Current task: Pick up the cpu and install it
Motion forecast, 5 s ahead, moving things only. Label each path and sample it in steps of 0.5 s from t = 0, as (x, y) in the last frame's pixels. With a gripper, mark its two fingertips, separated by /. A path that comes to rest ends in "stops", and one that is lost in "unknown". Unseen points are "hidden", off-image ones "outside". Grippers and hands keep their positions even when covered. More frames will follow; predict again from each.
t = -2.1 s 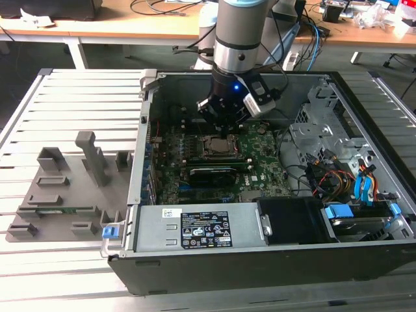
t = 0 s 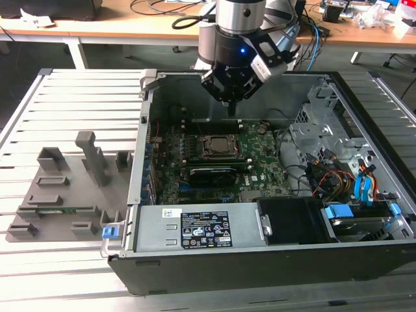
gripper: (230, 114)/(230, 114) (231, 114)/(230, 114) (226, 114)/(226, 114) (221, 114)/(220, 114) (217, 114)/(217, 114) (215, 115)/(214, 115) (213, 115)/(213, 115) (211, 115)/(210, 115) (209, 118)/(208, 118) (207, 120)/(206, 120) (204, 122)/(204, 122)

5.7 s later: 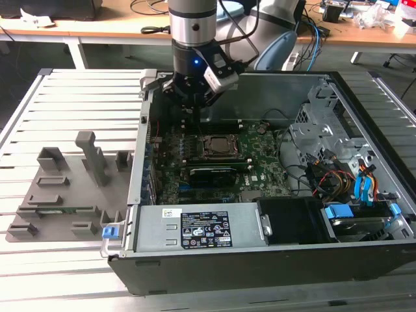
metal CPU socket lever: (200, 129) (200, 129) (200, 129) (200, 128) (200, 128) (203, 127) (206, 127) (213, 128) (216, 129) stops
gripper: (194, 122)/(194, 122) (190, 123)/(190, 123) (189, 122)/(189, 122) (190, 120)/(190, 120) (194, 120)/(194, 120) (198, 120)/(198, 120) (204, 120)/(203, 120) (205, 121)/(204, 121) stops

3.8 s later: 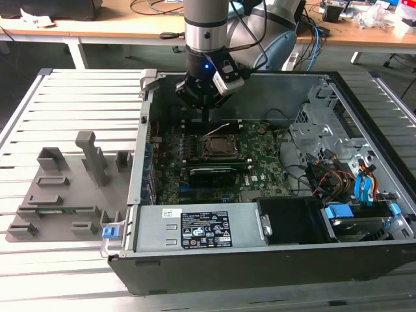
gripper: (205, 121)/(205, 121) (205, 122)/(205, 122) (205, 123)/(205, 123) (205, 124)/(204, 124) (205, 125)/(204, 125) (205, 126)/(204, 126) (208, 128)/(208, 128) (212, 129)/(211, 129) (215, 130)/(215, 130) (219, 132)/(219, 132) (223, 134)/(222, 134)

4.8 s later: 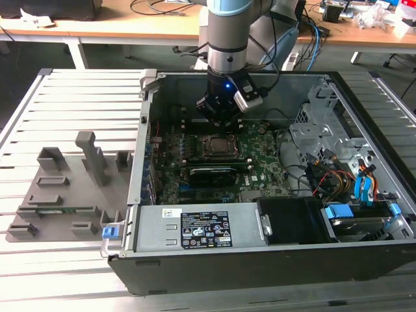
gripper: (222, 133)/(222, 133) (223, 134)/(223, 134) (224, 135)/(224, 135) (226, 136)/(226, 136) (226, 134)/(226, 134) (227, 136)/(227, 136) (228, 142)/(228, 142) (229, 145)/(228, 145) (229, 142)/(229, 142) (230, 140)/(229, 140) (230, 137)/(230, 137)

